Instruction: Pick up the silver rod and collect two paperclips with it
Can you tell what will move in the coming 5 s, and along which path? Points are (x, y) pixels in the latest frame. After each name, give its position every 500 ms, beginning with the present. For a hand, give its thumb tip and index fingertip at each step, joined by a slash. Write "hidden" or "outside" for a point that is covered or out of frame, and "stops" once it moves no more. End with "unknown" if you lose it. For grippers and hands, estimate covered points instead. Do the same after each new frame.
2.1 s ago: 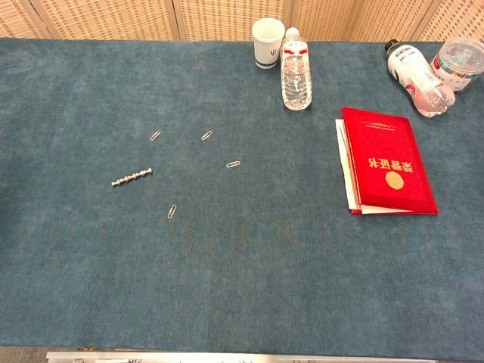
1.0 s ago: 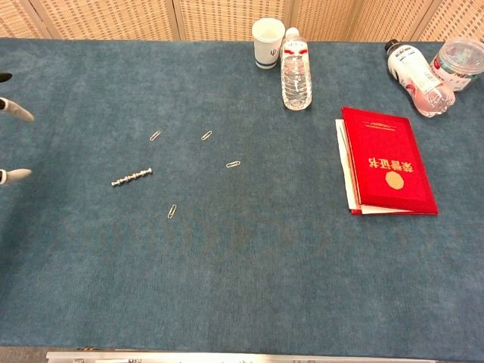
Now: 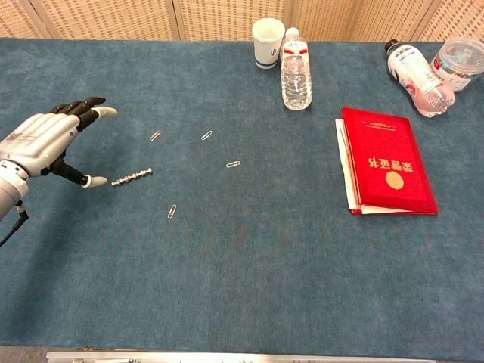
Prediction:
white and black robot hand: (105, 180)/(116, 113) (114, 184)/(123, 117) (117, 187)/(124, 122) (119, 174)/(125, 110) (117, 177)/(127, 125) (119, 171)/(131, 138) (122, 174)/(132, 152) (121, 175)/(128, 160) (120, 175)/(124, 165) stops

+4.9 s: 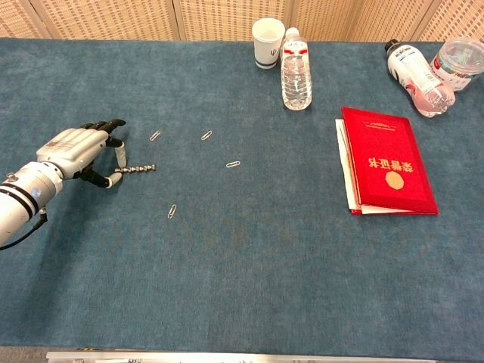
silver beaded rod: (135, 169) (135, 168) (135, 164) (133, 157) (130, 144) (131, 139) (134, 139) (154, 135) (176, 140) (175, 137) (152, 126)
silver paperclip: (155, 135) (155, 135) (155, 135) (155, 135) (155, 135) (155, 135) (154, 135) (174, 131) (195, 136) (195, 133) (172, 121)
silver paperclip: (206, 135) (206, 135) (206, 135) (206, 135) (206, 135) (206, 135) (206, 135) (206, 135) (206, 136) (199, 134) (172, 126)
white and black robot hand: (121, 174)/(123, 166) (121, 172)/(120, 166) (121, 171)/(118, 166) (119, 163)/(115, 157) (116, 150)/(113, 144) (117, 144)/(114, 139) (121, 144)/(117, 139) (141, 140)/(137, 135) (162, 143)/(159, 137) (161, 140)/(158, 135) (137, 132)/(134, 126)

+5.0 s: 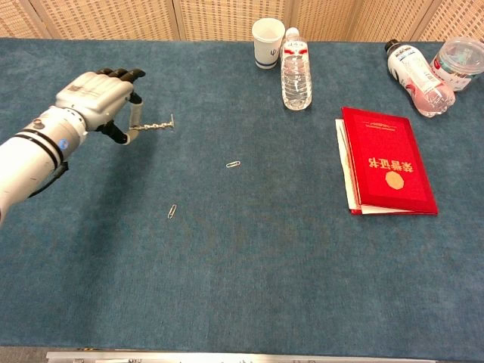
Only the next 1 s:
silver beaded rod: (152, 126) (107, 147) (102, 173)
silver paperclip: (172, 121) (127, 140) (121, 172)
silver paperclip: (172, 126) (128, 145) (123, 174)
white and black robot hand: (137, 132)/(134, 126) (92, 153)/(88, 147) (80, 166)/(88, 147)

